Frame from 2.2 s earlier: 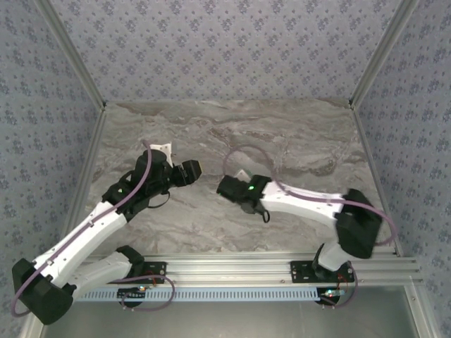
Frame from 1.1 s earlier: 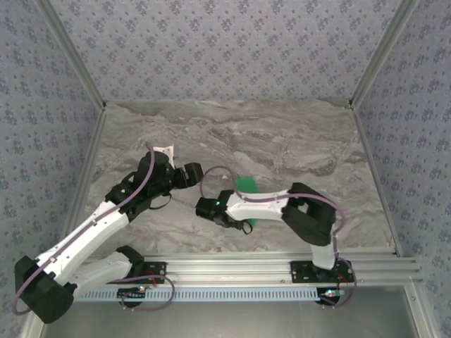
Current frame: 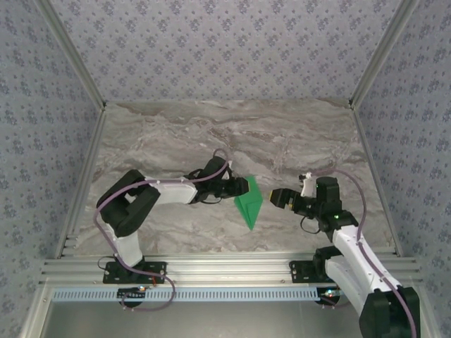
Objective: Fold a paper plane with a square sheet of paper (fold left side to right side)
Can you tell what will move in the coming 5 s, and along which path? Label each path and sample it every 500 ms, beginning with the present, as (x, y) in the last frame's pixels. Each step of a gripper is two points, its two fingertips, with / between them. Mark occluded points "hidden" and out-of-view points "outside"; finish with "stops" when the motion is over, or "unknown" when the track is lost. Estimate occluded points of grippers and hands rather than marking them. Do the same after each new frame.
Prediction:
green paper sheet: (248, 199) (245, 200) (246, 200) (245, 201) (245, 203) (244, 206) (242, 206) (240, 206) stops
robot's left gripper: (239, 191)/(248, 188) (242, 190)/(242, 190) (239, 188)/(239, 188) (240, 189)/(240, 189) (235, 194)/(239, 193) (222, 190)/(235, 193) (237, 214)/(252, 223) (239, 214)/(252, 222) (238, 215)/(245, 220) (240, 217)/(242, 218) (240, 215)/(241, 216)
robot's right gripper: (269, 195)/(284, 201) (263, 192)/(272, 196) (256, 182)/(261, 183) (251, 183)/(253, 184) (252, 188)/(252, 188) (250, 189)/(250, 189) (248, 190)/(248, 190) (248, 190)/(249, 190) (248, 190)/(248, 190) (247, 190)/(248, 190) (255, 173)/(265, 177)

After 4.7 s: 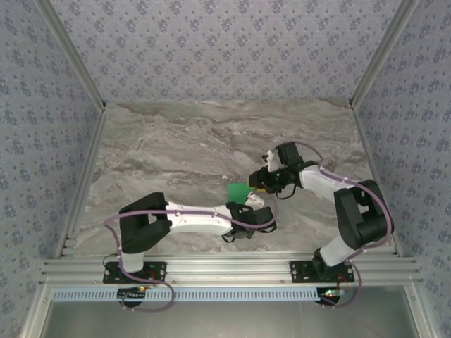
green paper sheet: (240, 205) (238, 201) (238, 200) (237, 199) (235, 199) stops
robot's left gripper: (241, 217)/(242, 218) (240, 213)/(242, 213) (241, 212)/(242, 212) (239, 210)/(240, 210) (236, 211)/(236, 210) (234, 210)/(234, 209) (232, 209)/(233, 209) (232, 209)/(233, 209) (229, 207)/(232, 206) (222, 200)/(228, 198) (227, 200)/(231, 198)
robot's right gripper: (247, 185)/(252, 188) (261, 175)/(273, 179) (261, 187)/(274, 191) (252, 193)/(263, 196) (243, 195)/(253, 197) (238, 197)/(247, 200) (234, 197)/(243, 199) stops

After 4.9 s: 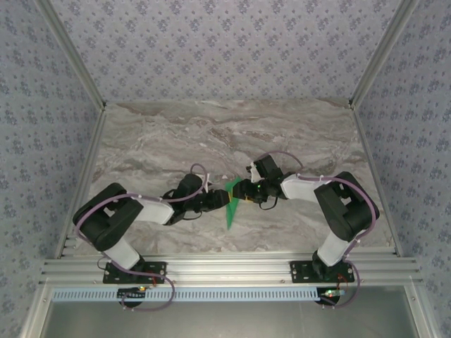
robot's right gripper: (233, 196)/(242, 198) (233, 195)/(243, 198) (235, 183)/(247, 188) (231, 182)/(243, 187) (229, 182)/(241, 187) (228, 183)/(241, 188) (228, 184)/(241, 188) (228, 184)/(241, 188) (232, 182)/(246, 185) (232, 187)/(235, 188) (234, 190)/(237, 190)

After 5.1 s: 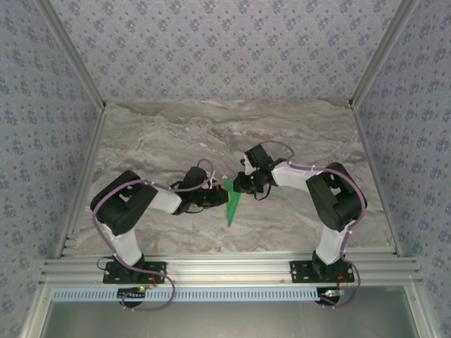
robot's left gripper: (230, 198)/(230, 198) (230, 198)/(230, 198) (227, 195)/(229, 194) (230, 200)/(233, 199) (234, 208)/(237, 208) (233, 211)/(237, 210) (233, 213)/(236, 212) stops
robot's right gripper: (234, 190)/(237, 191) (235, 192)/(238, 192) (237, 192)/(239, 193) (237, 192)/(238, 192) (237, 192)/(238, 192) (237, 192)/(239, 192) (237, 192)/(239, 192) (239, 192)/(240, 192) (236, 197)/(236, 197) stops

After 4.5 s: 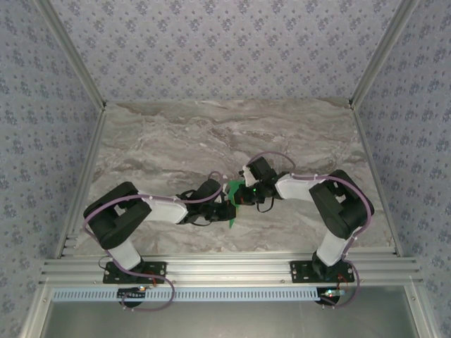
robot's right gripper: (235, 202)/(235, 202) (237, 200)/(237, 200) (240, 191)/(241, 191) (244, 183)/(245, 183) (252, 173)/(252, 173) (241, 182)/(241, 182) (238, 195)/(238, 195) stops

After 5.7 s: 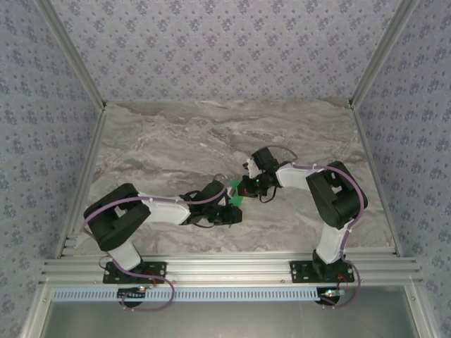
robot's left gripper: (237, 220)/(241, 219) (235, 219)/(240, 219) (235, 220)/(239, 219) (233, 222)/(238, 222) (232, 223)/(237, 222) (230, 224)/(234, 223) (225, 227)/(228, 226) (234, 215)/(238, 214) (233, 218)/(237, 218) (222, 223)/(226, 222) (199, 205)/(210, 204)
robot's right gripper: (238, 195)/(238, 195) (238, 195)/(238, 195) (238, 195)/(238, 195) (238, 195)/(238, 195) (238, 195)/(238, 195) (238, 195)/(238, 195) (238, 195)/(238, 195) (238, 195)/(238, 195) (238, 195)/(238, 195) (238, 193)/(240, 193) (236, 184)/(250, 182)

